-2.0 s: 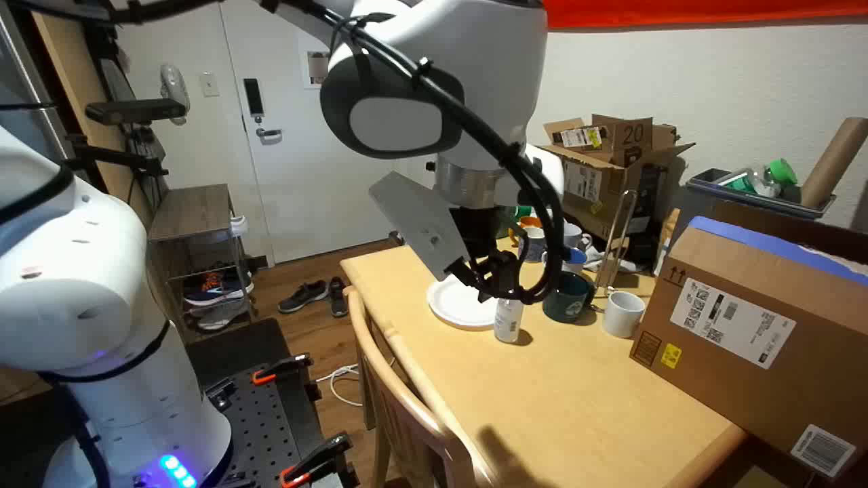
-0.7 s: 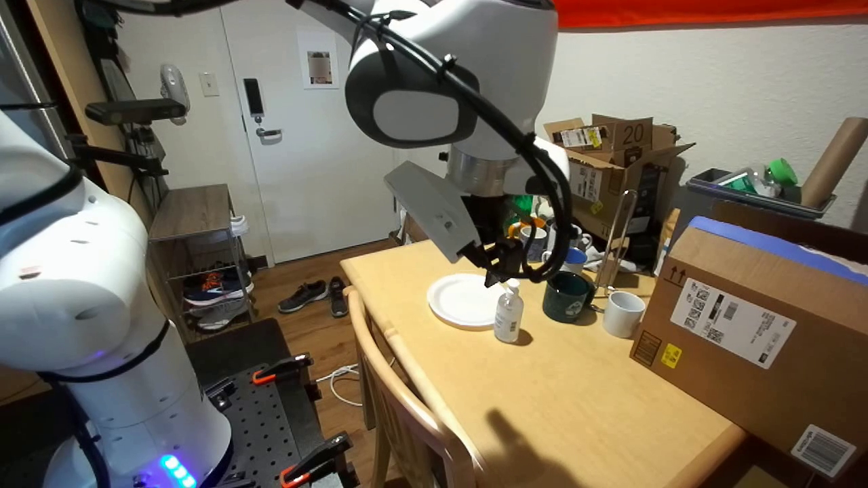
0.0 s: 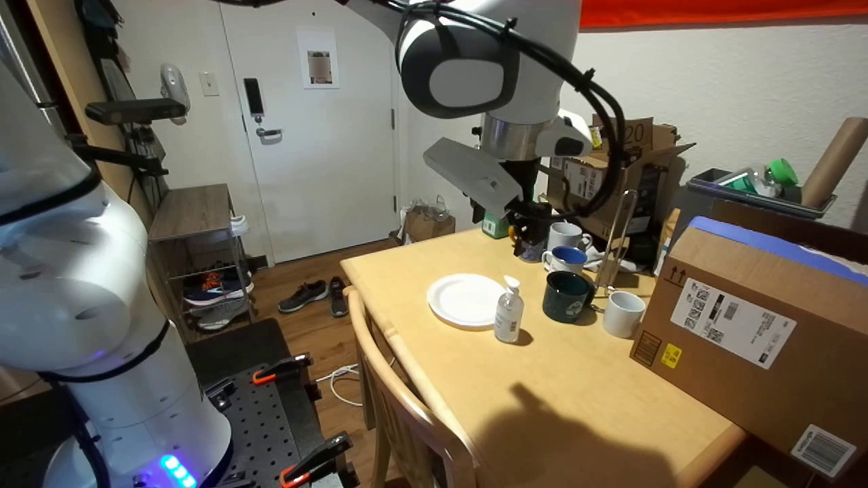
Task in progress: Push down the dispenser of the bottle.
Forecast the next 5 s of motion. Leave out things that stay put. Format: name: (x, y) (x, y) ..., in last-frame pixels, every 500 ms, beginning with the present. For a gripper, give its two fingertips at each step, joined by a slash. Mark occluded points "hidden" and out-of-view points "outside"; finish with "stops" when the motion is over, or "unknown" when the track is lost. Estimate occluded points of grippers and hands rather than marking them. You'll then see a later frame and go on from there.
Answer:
gripper: (519, 252)/(480, 223) (537, 242)/(495, 219) (546, 235)/(502, 216) (533, 228)/(508, 218) (515, 220)/(514, 220) (510, 220)/(510, 220) (508, 223)/(508, 223) (506, 229)/(505, 229) (505, 236)/(505, 236) (506, 243)/(506, 243) (505, 244)/(505, 244)

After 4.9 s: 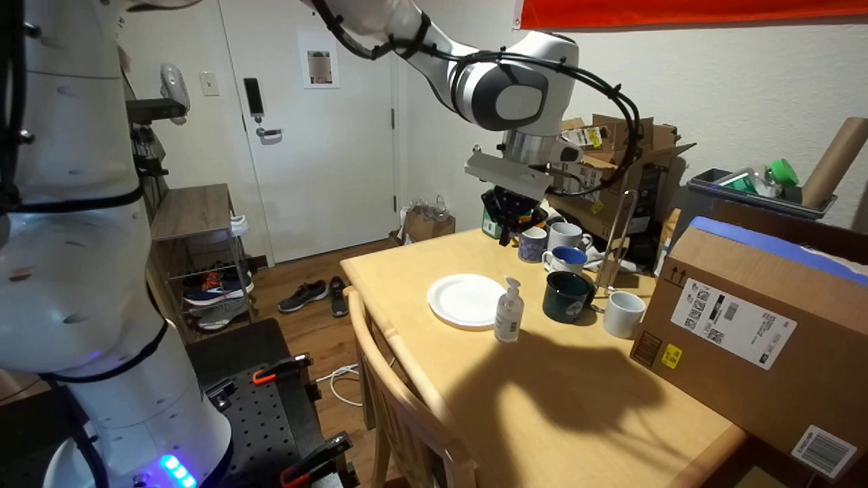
gripper: (505, 244)/(505, 244) (505, 244)/(505, 244) (505, 244)/(505, 244) (505, 253)/(504, 253) (507, 265)/(506, 265) (504, 273)/(503, 273) (505, 278)/(504, 278) (502, 277)/(502, 277) (505, 276)/(505, 276) (512, 278)/(511, 278) (513, 279)/(513, 279)

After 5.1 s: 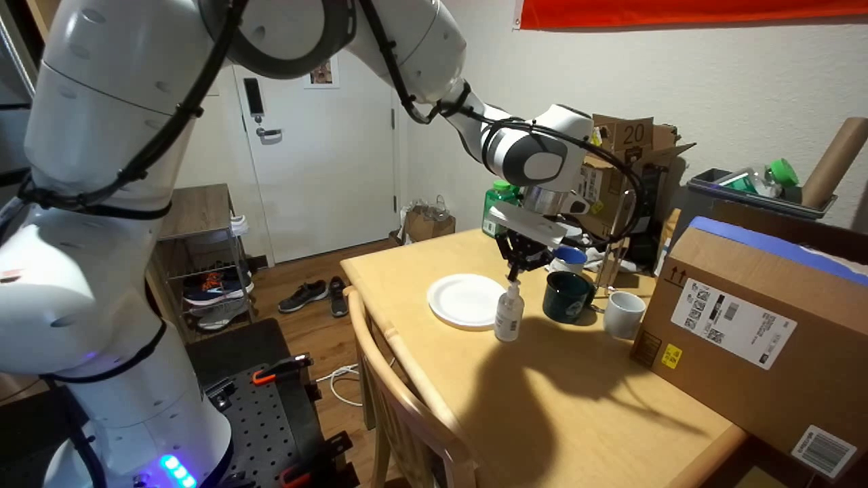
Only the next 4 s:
gripper: (513, 279)/(513, 279) (514, 280)/(513, 280) (514, 280)/(513, 280) (516, 281)/(516, 281) (518, 280)/(517, 280) (534, 276)/(520, 269) (539, 276)/(514, 264) stops

